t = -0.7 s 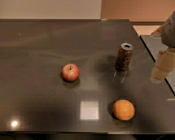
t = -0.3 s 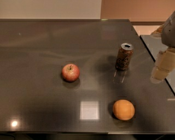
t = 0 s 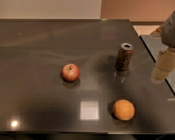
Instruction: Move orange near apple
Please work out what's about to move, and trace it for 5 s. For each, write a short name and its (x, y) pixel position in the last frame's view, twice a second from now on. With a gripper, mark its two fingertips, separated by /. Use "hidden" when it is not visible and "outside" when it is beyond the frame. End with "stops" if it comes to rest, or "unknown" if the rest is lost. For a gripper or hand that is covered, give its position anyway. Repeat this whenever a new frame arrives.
orange: (124, 110) (124, 110) (124, 110) (124, 110) (124, 110) (124, 110) (123, 108) (122, 106) (120, 104) (111, 94) (102, 88)
robot gripper: (151, 36)/(155, 82) (149, 46)/(161, 94) (144, 57)/(161, 108) (137, 68)/(157, 122) (131, 76)/(152, 133) (125, 80)/(146, 136) (121, 84)/(138, 132) (119, 88)/(130, 123) (116, 93)/(122, 114) (108, 84)/(112, 104) (99, 78)/(102, 97)

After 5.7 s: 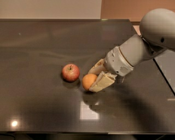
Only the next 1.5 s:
orange: (91, 82) (87, 83) (84, 83) (84, 81)
robot gripper: (89, 73)/(90, 90) (85, 74)/(86, 89) (82, 74)/(83, 89) (82, 72)/(83, 88)

